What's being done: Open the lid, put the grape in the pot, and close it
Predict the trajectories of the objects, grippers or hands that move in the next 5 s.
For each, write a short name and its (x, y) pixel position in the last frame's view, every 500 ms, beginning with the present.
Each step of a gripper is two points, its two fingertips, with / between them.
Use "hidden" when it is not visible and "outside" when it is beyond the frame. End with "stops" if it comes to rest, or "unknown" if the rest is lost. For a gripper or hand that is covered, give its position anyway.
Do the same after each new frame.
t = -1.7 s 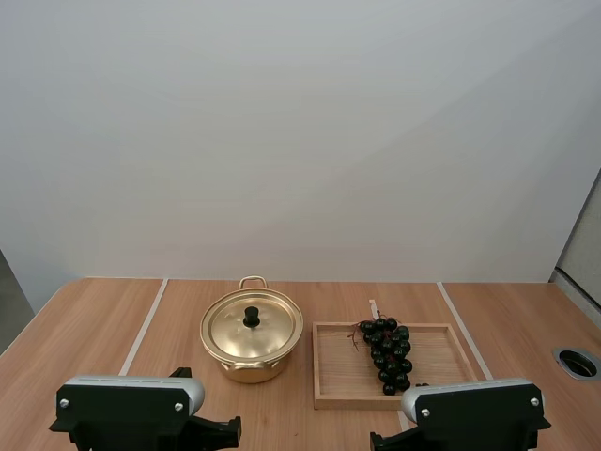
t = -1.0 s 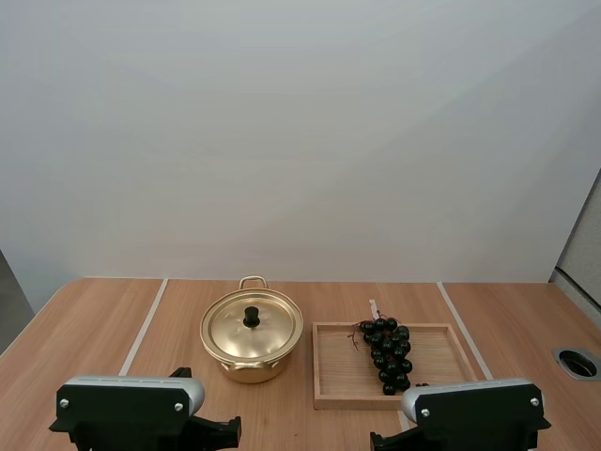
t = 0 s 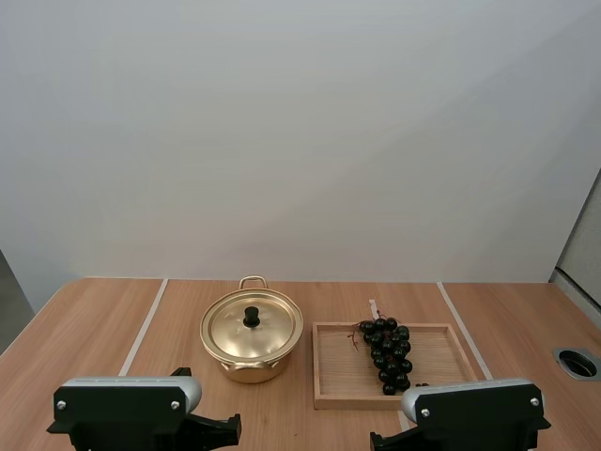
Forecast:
gold pot lid with black knob: (252, 325) (252, 325) (252, 325) (252, 325) (252, 325) (252, 325) (251, 325) (250, 325) (248, 314) (240, 264) (232, 215)
robot's left gripper: (186, 376)/(186, 376) (177, 338)/(177, 338) (154, 293)/(154, 293) (154, 313)/(181, 317) (192, 306)/(242, 330) (230, 284)/(266, 305) (236, 291)/(267, 308) (236, 299)/(266, 316) (249, 308)/(260, 314) (246, 254)/(258, 261) (233, 174)/(248, 186)
robot's right gripper: (420, 391)/(420, 391) (423, 374)/(423, 374) (439, 324)/(439, 324) (400, 349)/(458, 342) (392, 361)/(450, 354) (391, 363)/(448, 356) (391, 363)/(448, 356) (391, 363)/(448, 356) (391, 363)/(448, 356) (388, 343)/(442, 331) (368, 329)/(415, 323)

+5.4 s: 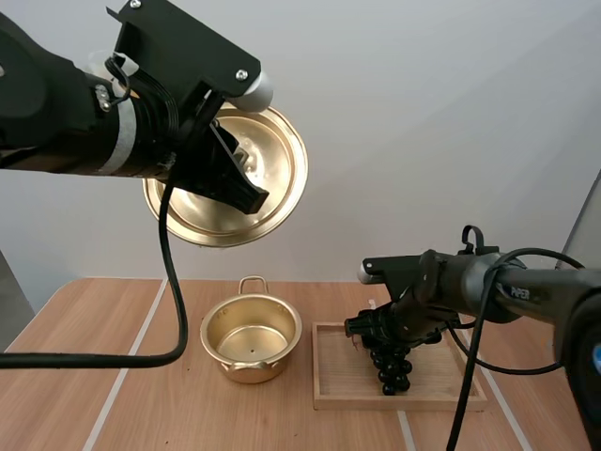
gold pot lid with black knob: (225, 175) (226, 178) (220, 138) (199, 61) (170, 23) (144, 0) (141, 0) (135, 7) (168, 61) (214, 190) (241, 282)
bunch of dark grapes: (389, 352) (390, 353) (388, 348) (353, 321) (291, 305) (257, 322) (256, 338) (250, 339) stops
robot's left gripper: (223, 149)/(241, 162) (223, 151)/(241, 165) (219, 127)/(239, 141) (187, 5)/(216, 24) outside outside outside outside (164, 22)/(191, 36) (216, 170)/(232, 180) (248, 270)/(259, 278)
robot's right gripper: (361, 337)/(403, 333) (362, 351)/(401, 345) (368, 347)/(397, 342) (334, 295)/(351, 289) (266, 271)/(283, 262) (241, 311)/(255, 301) (237, 332)/(267, 308) (248, 311)/(279, 289) (334, 307)/(334, 306) (378, 320)/(378, 320) (395, 327)/(396, 327)

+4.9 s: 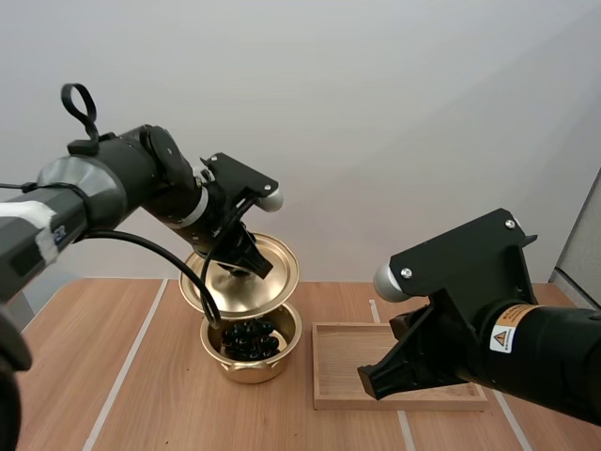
gold pot lid with black knob: (239, 275) (250, 307) (249, 325) stops
robot's left gripper: (240, 254)/(252, 262) (251, 291)/(261, 298) (250, 310)/(260, 317) (249, 308)/(262, 317) (245, 274)/(275, 298) (254, 271)/(263, 279) (242, 303)/(242, 303) (208, 274)/(209, 274) (176, 269)/(176, 269) (184, 305)/(184, 305) (185, 339)/(185, 339)
robot's right gripper: (395, 326)/(396, 326) (396, 328)/(396, 328) (396, 328)/(396, 328) (396, 328)/(396, 328) (396, 328)/(396, 328) (399, 327)/(399, 327) (415, 322)/(415, 322) (425, 301)/(425, 301) (444, 304)/(444, 304) (420, 326)/(421, 326) (418, 364)/(418, 364)

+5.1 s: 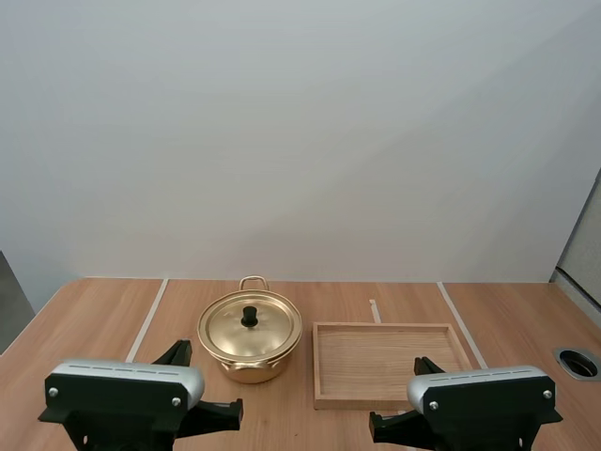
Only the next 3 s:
robot's left gripper: (186, 348)/(186, 348) (192, 366)/(192, 366) (189, 376)/(189, 376) (181, 377)/(181, 377) stops
robot's right gripper: (418, 364)/(418, 364) (425, 382)/(425, 382) (425, 392)/(425, 392) stops

